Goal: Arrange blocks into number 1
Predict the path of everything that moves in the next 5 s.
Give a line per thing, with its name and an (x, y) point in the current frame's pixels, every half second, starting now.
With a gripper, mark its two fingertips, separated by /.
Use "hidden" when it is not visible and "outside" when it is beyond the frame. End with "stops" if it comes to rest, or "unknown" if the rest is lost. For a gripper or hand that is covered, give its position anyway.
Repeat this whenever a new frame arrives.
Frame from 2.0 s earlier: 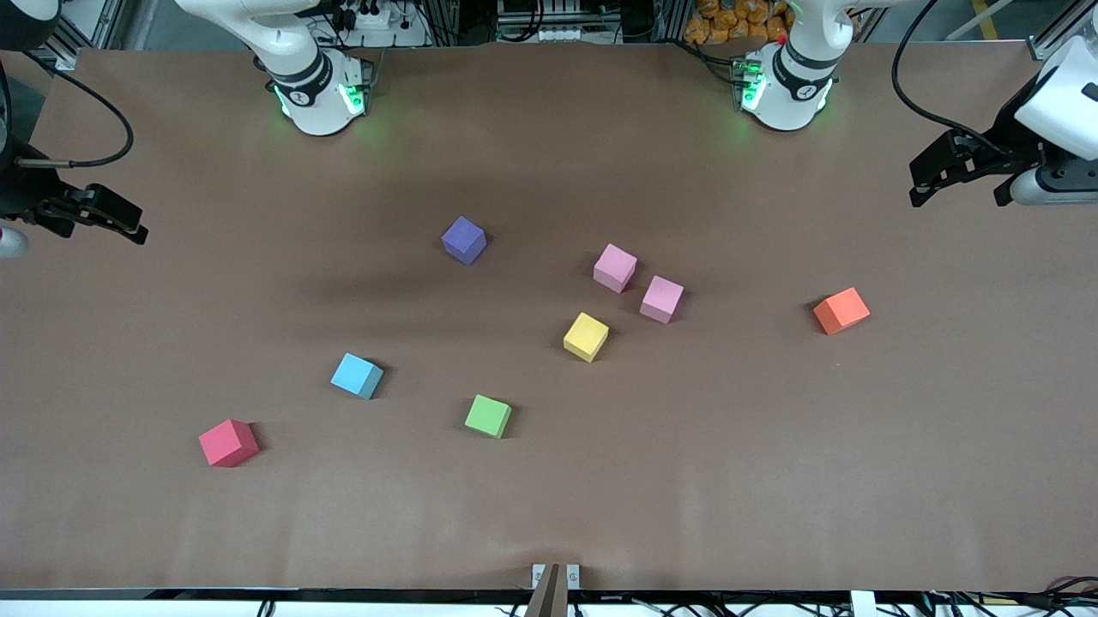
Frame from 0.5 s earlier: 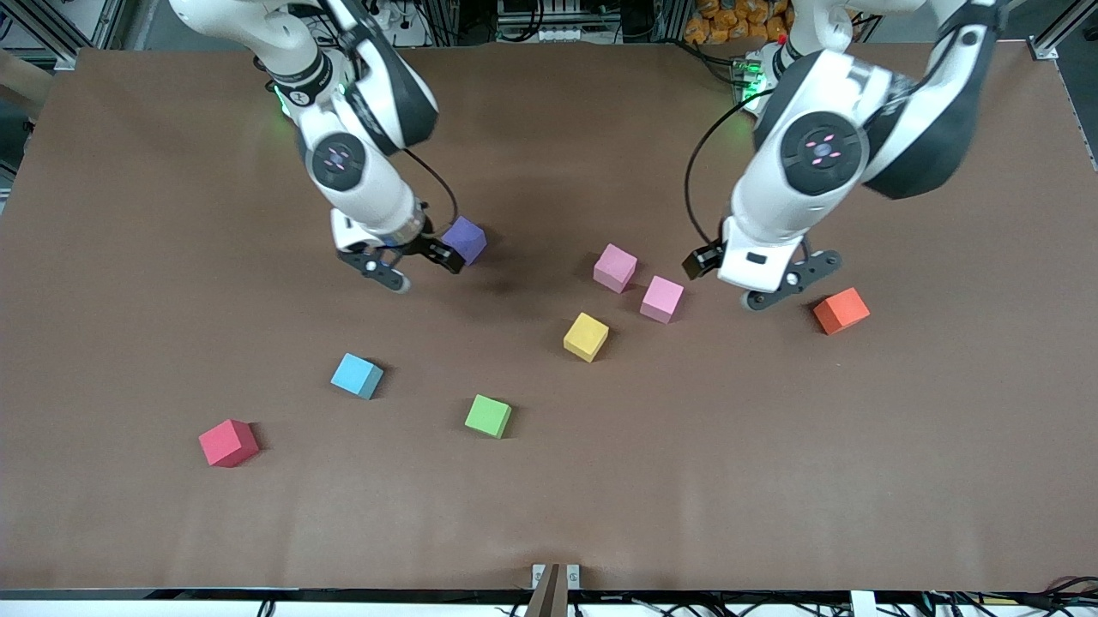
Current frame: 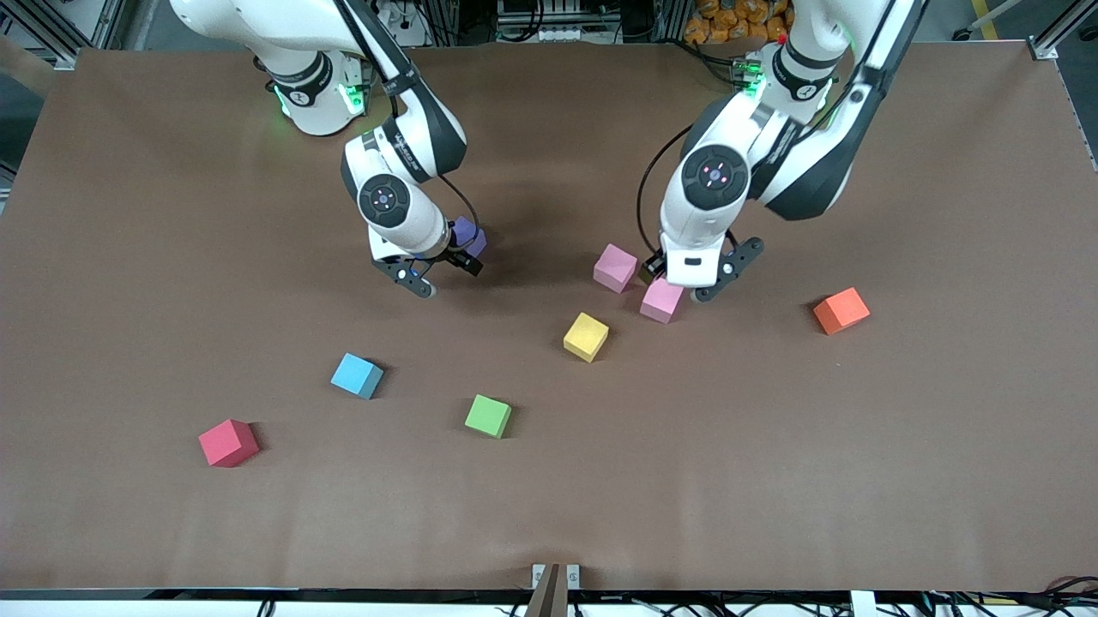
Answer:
purple block: (463, 240) (465, 244) (464, 247) (467, 248) (491, 266) (513, 267) stops
robot's left gripper: (655, 276)/(691, 241) (649, 300)/(675, 261) (662, 317)/(685, 275) (666, 323)/(687, 280) (624, 301)/(642, 259) (615, 295)/(632, 254) (607, 279)/(625, 240) (604, 277)/(626, 240) (603, 282)/(625, 245) (606, 278)/(628, 243) (610, 275)/(624, 253)
robot's right gripper: (436, 243)/(471, 266) (441, 230)/(477, 251) (446, 226)/(480, 246) (455, 237)/(478, 246) (472, 256)/(503, 256) (495, 264)/(525, 262) (489, 272)/(532, 269) (430, 300)/(476, 300) (318, 359)/(360, 373) (316, 381)/(356, 398) (326, 378)/(365, 395)

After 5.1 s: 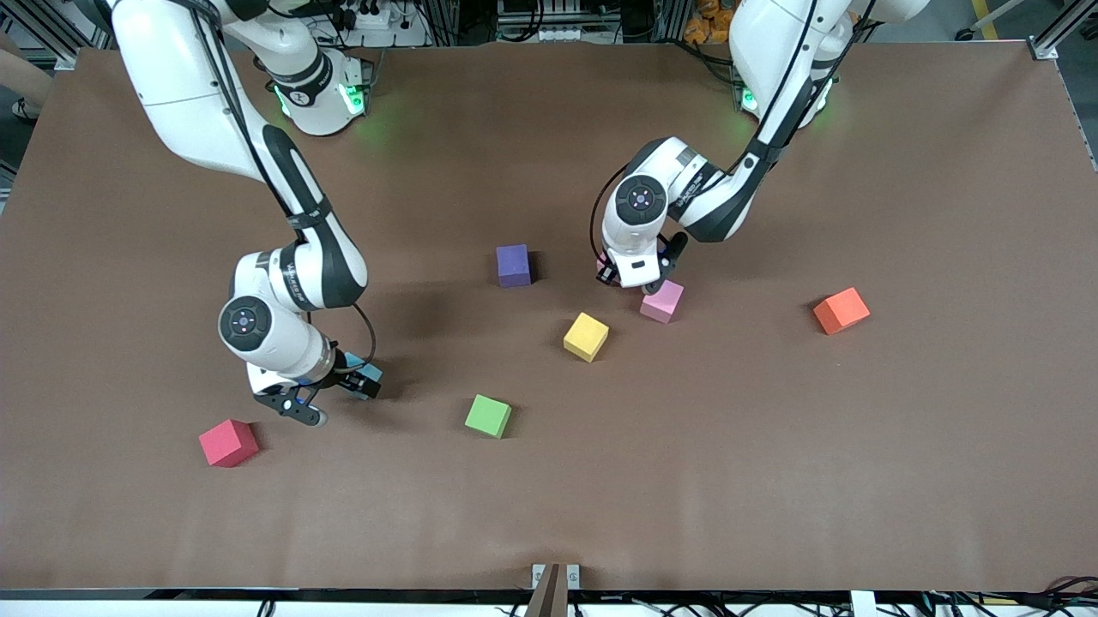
pink block: (614, 267) (586, 238) (544, 199) (513, 199) (510, 209) (513, 220) (513, 232) stops
light blue block: (357, 375) (359, 378) (374, 363) (394, 358) (393, 363) (391, 363) (391, 363) (392, 363) (397, 362) (407, 358) (421, 351)
robot's left gripper: (609, 275)/(622, 252) (584, 250)/(590, 225) (543, 210)/(544, 185) (511, 209)/(513, 184) (507, 219)/(510, 195) (513, 234)/(516, 210) (511, 244)/(513, 220) (510, 245)/(514, 220) (506, 251)/(513, 211) (503, 234)/(513, 195) (522, 257)/(535, 216)
robot's right gripper: (334, 374)/(372, 391) (344, 377)/(367, 387) (360, 364)/(387, 368) (379, 362)/(408, 364) (379, 365)/(408, 366) (377, 367)/(406, 368) (379, 366)/(407, 368) (379, 367)/(407, 369) (383, 366)/(411, 368) (396, 361)/(423, 363) (404, 356)/(432, 358)

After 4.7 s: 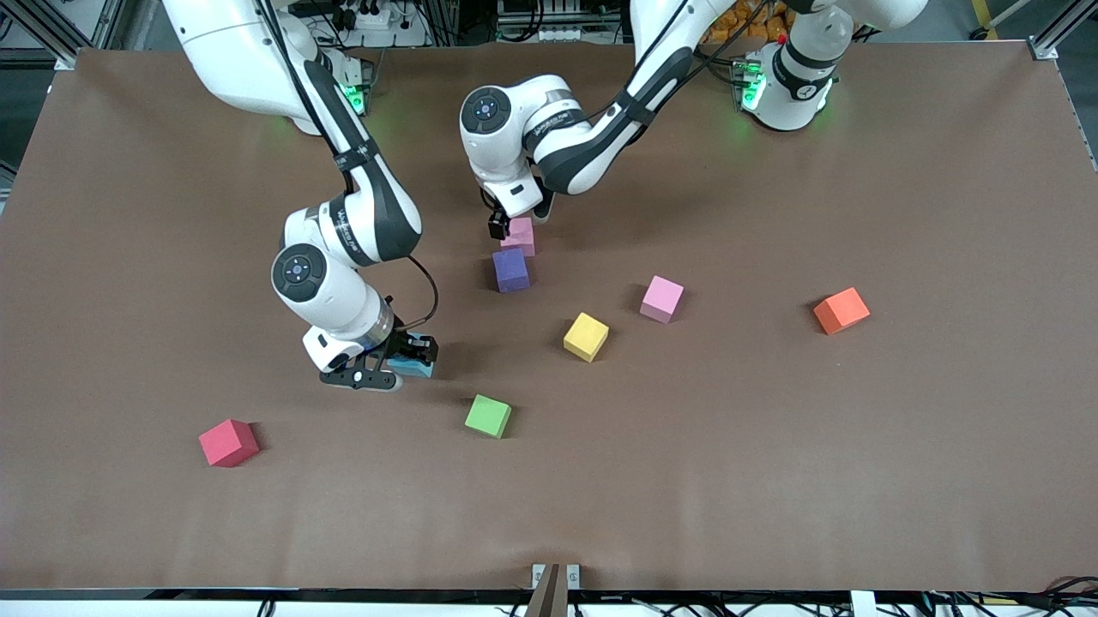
light blue block: (412, 355) (427, 349) (461, 336) (490, 322) (509, 311) (512, 304) (515, 298) stops
yellow block: (585, 336) (585, 336) (585, 336) (585, 336) (585, 336) (585, 337) (585, 339) (585, 339) (587, 336) (587, 332) (583, 279)
robot's left gripper: (505, 233)/(516, 194) (538, 278)/(551, 236) (570, 323)/(589, 281) (583, 342)/(603, 300) (584, 353)/(602, 311) (581, 351)/(599, 310) (579, 353)/(598, 312) (580, 353)/(599, 313) (580, 349)/(598, 313) (583, 345)/(595, 317) (582, 296)/(591, 266)
robot's right gripper: (400, 359)/(428, 361) (416, 351)/(444, 352) (448, 334)/(476, 333) (473, 334)/(501, 333) (498, 316)/(525, 315) (504, 300)/(530, 299) (476, 306)/(520, 305) (365, 346)/(411, 353) (317, 401)/(360, 415) (406, 433)/(447, 448) (445, 433)/(487, 445)

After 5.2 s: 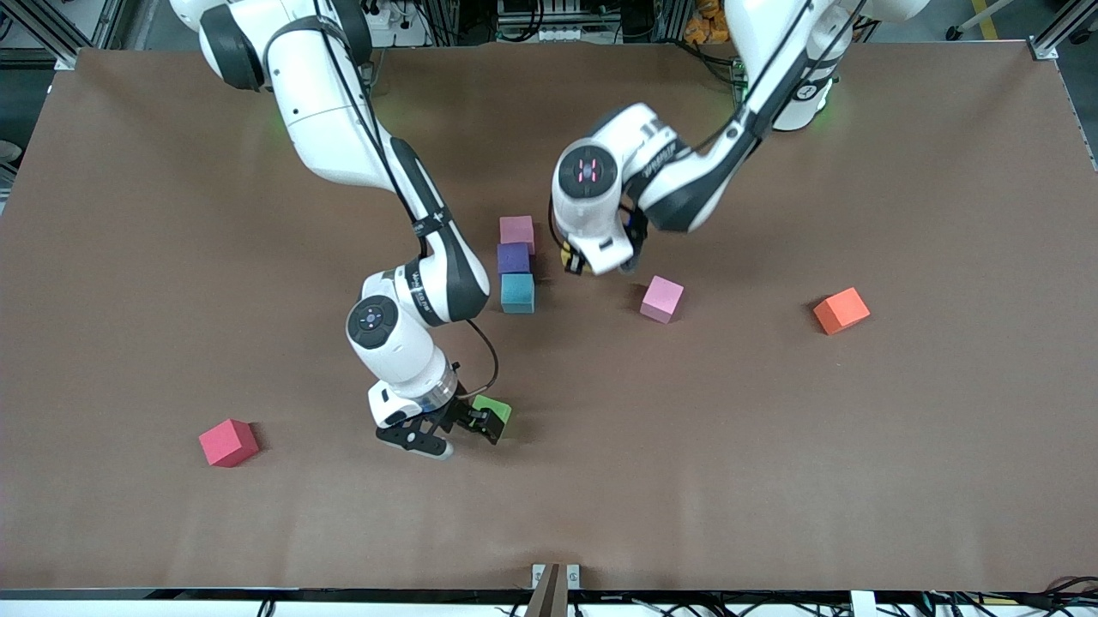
yellow block: (582, 254) (561, 199) (540, 170) (524, 184) (517, 198) (514, 204) stops
green block: (487, 416) (487, 416) (482, 414) (489, 395) (476, 388) (445, 398) (427, 398) (416, 394) (411, 388) (443, 374) (491, 357)
robot's left gripper: (578, 262)/(586, 233) (560, 190)/(565, 163) (540, 179)/(542, 153) (518, 185)/(520, 159) (515, 215)/(515, 189) (513, 215)/(514, 189) (517, 222)/(519, 183) (520, 215)/(523, 175) (533, 234)/(540, 191) (613, 307)/(627, 258) (721, 364)/(741, 314)
robot's right gripper: (452, 429)/(495, 439) (466, 419)/(509, 427) (467, 418)/(500, 423) (475, 401)/(503, 405) (469, 388)/(498, 393) (442, 397)/(471, 403) (380, 403)/(409, 406) (387, 396)/(416, 399) (399, 392)/(428, 393) (426, 380)/(455, 380) (492, 357)/(522, 357)

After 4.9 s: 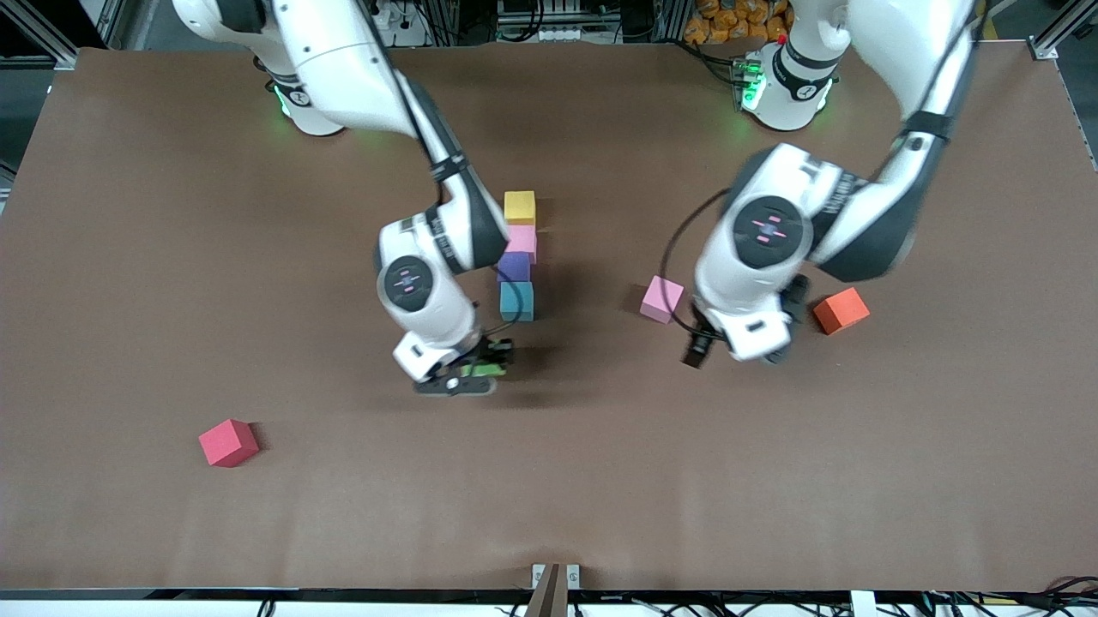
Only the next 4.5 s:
green block: (487, 360) (502, 349) (517, 337) stops
robot's left gripper: (692, 352)/(710, 302) (793, 377)/(818, 328) (814, 345)/(851, 302) (863, 295)/(918, 268) (910, 260)/(980, 250) (927, 231)/(1003, 229) stops
robot's right gripper: (472, 366)/(502, 365) (503, 352)/(533, 351) (508, 341)/(536, 339) (497, 339)/(539, 337) (410, 354)/(461, 345) (245, 326)/(303, 321) (100, 268)/(161, 275) (66, 232)/(128, 244) stops

